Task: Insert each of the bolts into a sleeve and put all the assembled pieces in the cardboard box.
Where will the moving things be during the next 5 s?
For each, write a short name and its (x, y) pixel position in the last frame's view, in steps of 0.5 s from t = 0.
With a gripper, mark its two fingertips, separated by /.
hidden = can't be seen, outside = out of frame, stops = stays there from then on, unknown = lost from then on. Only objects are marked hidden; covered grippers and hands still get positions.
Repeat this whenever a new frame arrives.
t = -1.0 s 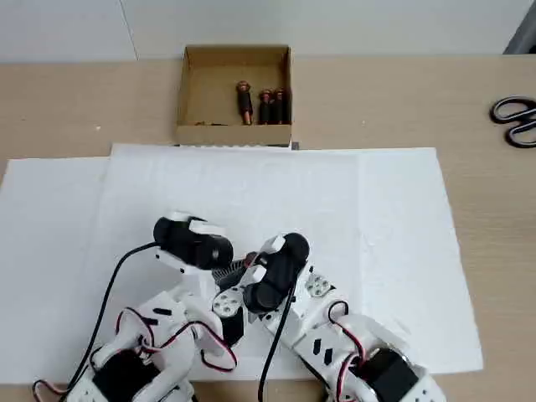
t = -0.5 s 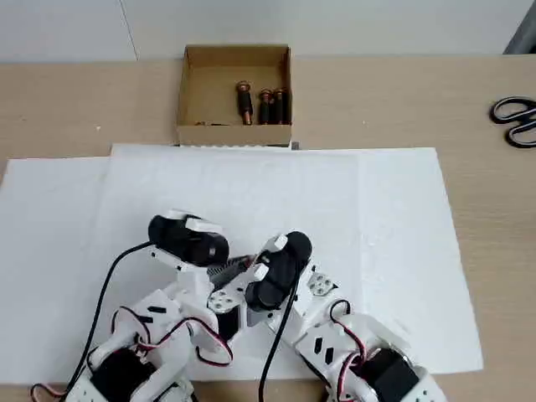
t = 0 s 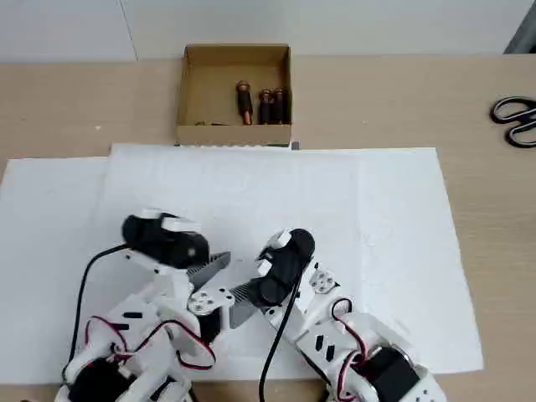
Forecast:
copper bolt with black sleeve: hidden hidden hidden hidden (299, 113) (268, 111) (237, 109) (212, 109) (209, 116) stops
left gripper: (229, 253)/(261, 282) (192, 234)/(197, 236) (171, 226)/(176, 226) (176, 229)/(181, 229) stops
right gripper: (262, 270)/(272, 261) (274, 261)/(284, 253) (301, 249)/(312, 241) (312, 217)/(322, 210) (288, 118)/(299, 110) (259, 115)/(274, 104) (230, 112)/(250, 99) (211, 107)/(235, 93) (234, 94)/(255, 82) (289, 97)/(310, 90) (358, 129)/(378, 125)

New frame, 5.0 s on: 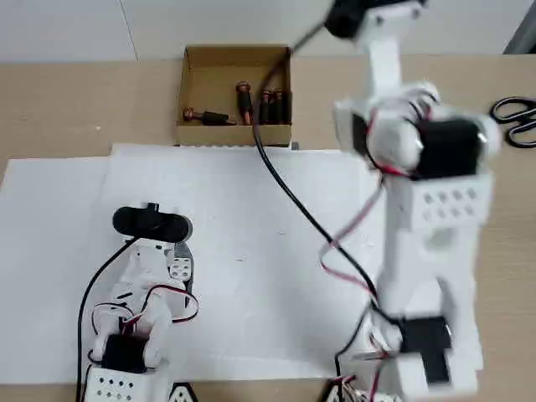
right gripper: (358, 129)/(378, 125) (383, 194)/(400, 191) (367, 230)/(379, 229) (358, 236)/(365, 235) stops

